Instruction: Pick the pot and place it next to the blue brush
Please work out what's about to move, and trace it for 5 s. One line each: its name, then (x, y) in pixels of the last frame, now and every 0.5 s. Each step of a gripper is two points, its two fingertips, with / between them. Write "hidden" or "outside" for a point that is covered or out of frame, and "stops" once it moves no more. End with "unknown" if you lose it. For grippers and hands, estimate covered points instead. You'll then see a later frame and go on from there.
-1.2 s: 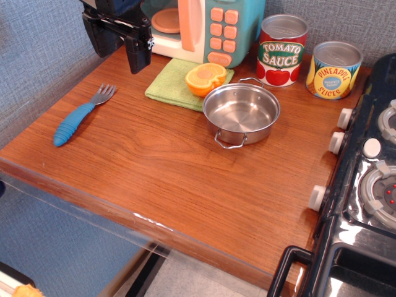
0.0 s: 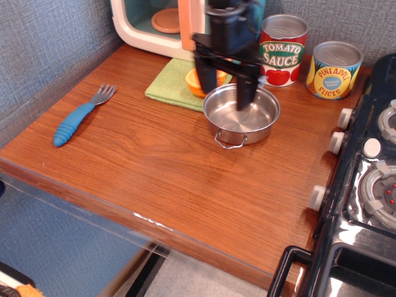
silver pot: (241, 114) (241, 114) (241, 114) (240, 113) (239, 97) (226, 88) (162, 119) (112, 143) (121, 144) (125, 147) (125, 147)
black robot gripper: (209, 92)/(244, 108) (238, 103)/(272, 123) (248, 123)/(275, 142) (255, 130)/(269, 142) (255, 108)/(266, 117) (241, 92)/(252, 101) (176, 126)/(187, 135) (125, 153)/(136, 163) (134, 159)/(146, 170) (140, 146)/(163, 163) (140, 124)/(174, 145)

